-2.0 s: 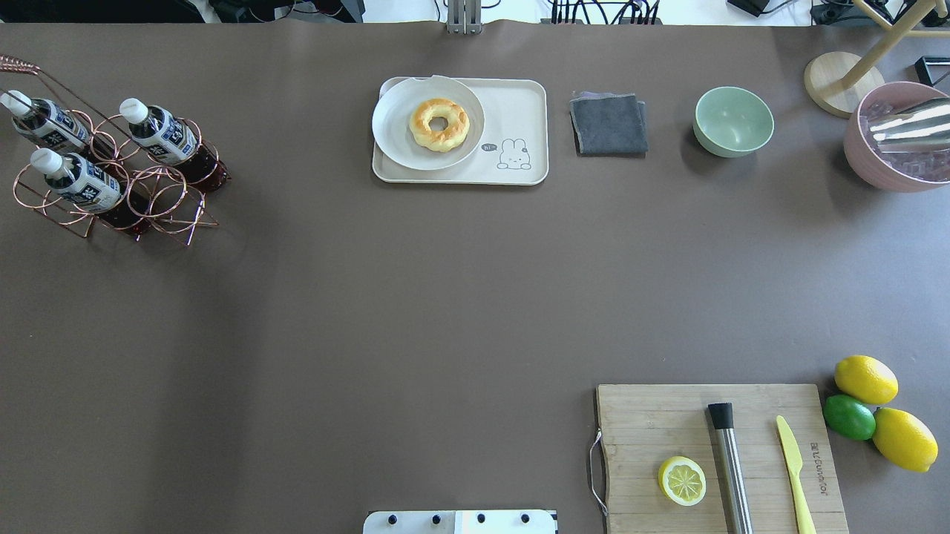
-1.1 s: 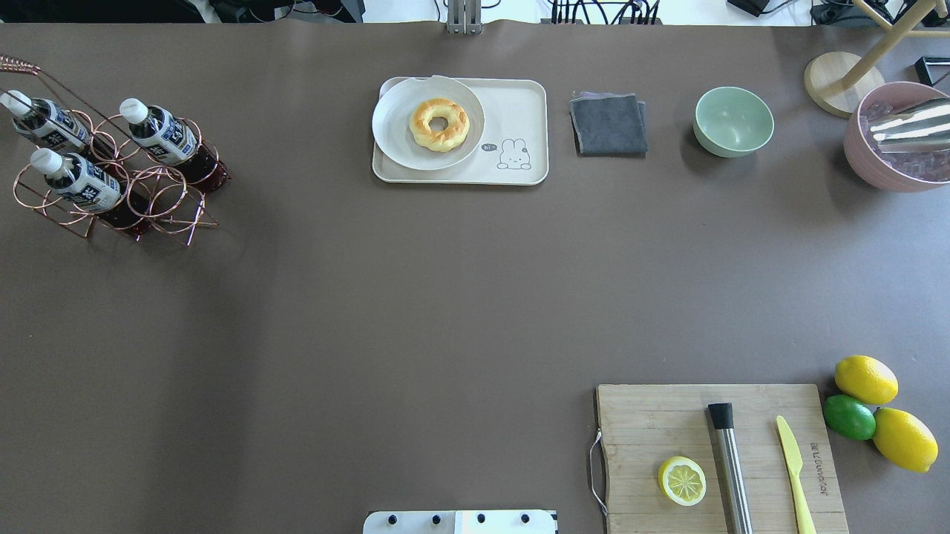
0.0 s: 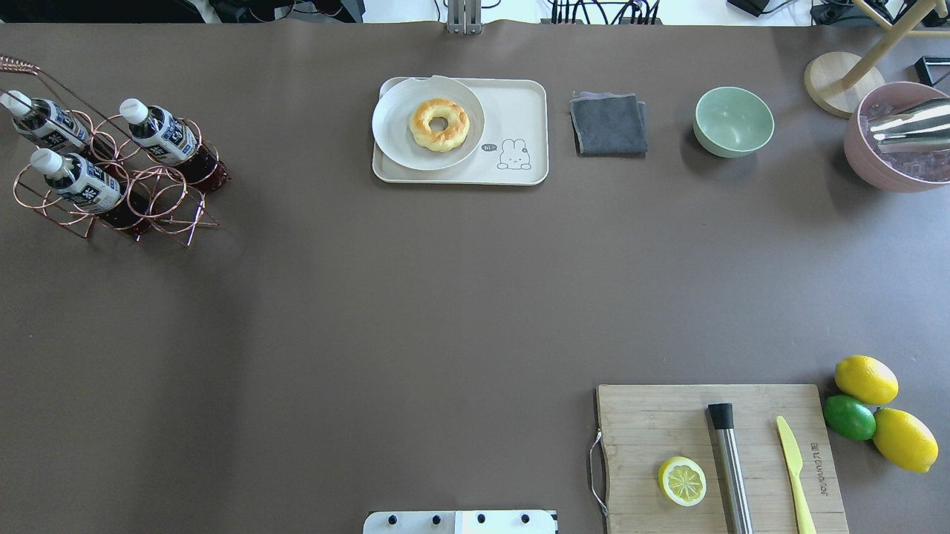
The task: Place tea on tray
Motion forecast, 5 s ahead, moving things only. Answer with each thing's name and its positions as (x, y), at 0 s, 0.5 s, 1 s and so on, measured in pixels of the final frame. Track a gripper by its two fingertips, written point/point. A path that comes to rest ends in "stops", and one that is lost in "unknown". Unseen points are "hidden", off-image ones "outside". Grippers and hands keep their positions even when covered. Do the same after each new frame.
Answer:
tea bottle with white cap: (93, 191) (93, 191) (93, 191) (93, 191) (93, 191) (93, 191) (93, 191) (93, 191) (93, 190) (93, 189) (56, 176)
robot's left gripper: outside outside outside outside outside outside/(36, 176) outside/(53, 164) (9, 165)/(62, 173) (23, 173)/(59, 178) (33, 172)/(54, 175) outside/(1, 133)

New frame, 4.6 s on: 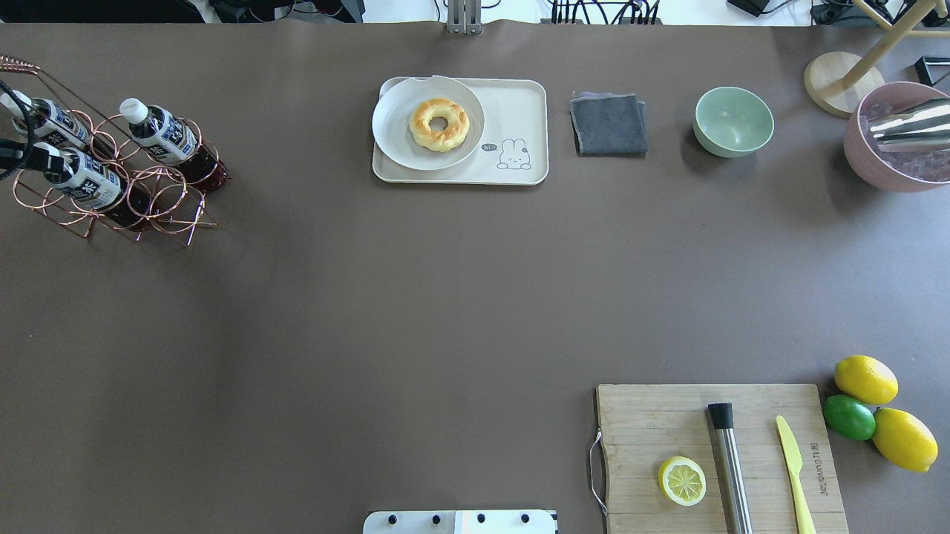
tea bottle with white cap: (93, 188) (47, 173) (13, 164) (78, 197) (220, 224) (342, 258) (434, 285) (458, 298) (459, 303) stops
robot's left gripper: (33, 170)/(54, 173) outside outside outside (148, 193)/(177, 194) (308, 249)/(336, 249) (406, 264)/(432, 264) (428, 284)/(454, 283) (432, 286)/(457, 286) (434, 293)/(459, 293) (420, 283)/(489, 282)
robot's right gripper: outside outside outside outside outside outside outside outside outside outside (922, 230)/outside

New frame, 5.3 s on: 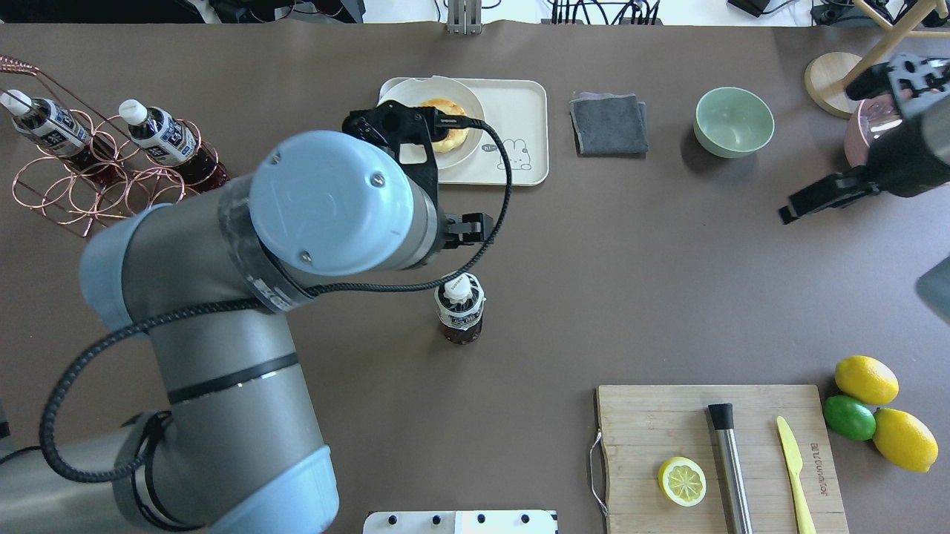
tea bottle with white cap: (460, 307) (460, 307) (460, 307) (460, 307) (460, 307) (460, 307) (460, 307) (460, 307) (471, 262) (488, 199) (510, 141)
robot's left gripper: (389, 249)/(462, 247) (250, 189)/(323, 193) (84, 160)/(158, 168) outside/(63, 157) outside/(37, 143) outside/(30, 144) outside/(29, 146) outside/(29, 147) outside/(29, 146) outside outside
robot's right gripper: (788, 218)/(840, 202) (576, 228)/(638, 226) (467, 249)/(541, 248) (435, 269)/(504, 266) (424, 290)/(487, 284) (428, 290)/(483, 284) (430, 287)/(478, 282) (438, 288)/(472, 284) (442, 259)/(468, 256) (482, 148)/(507, 146) (515, 50)/(538, 49)

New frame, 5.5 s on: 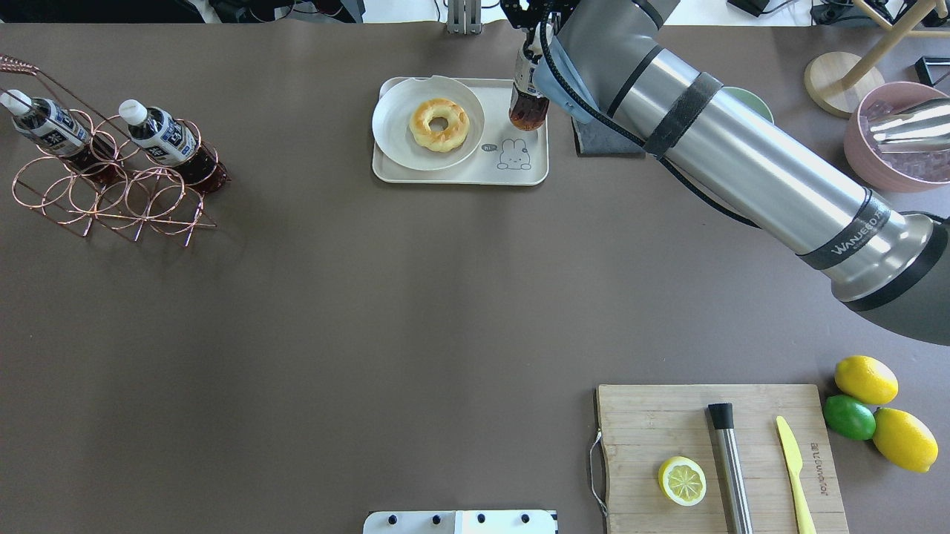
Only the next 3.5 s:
robot's right gripper: (528, 41)/(550, 40) (522, 48)/(543, 48) (518, 52)/(539, 52) (502, 49)/(547, 48) (550, 25)/(612, 27) (697, 82)/(759, 76) (838, 164)/(899, 147) outside

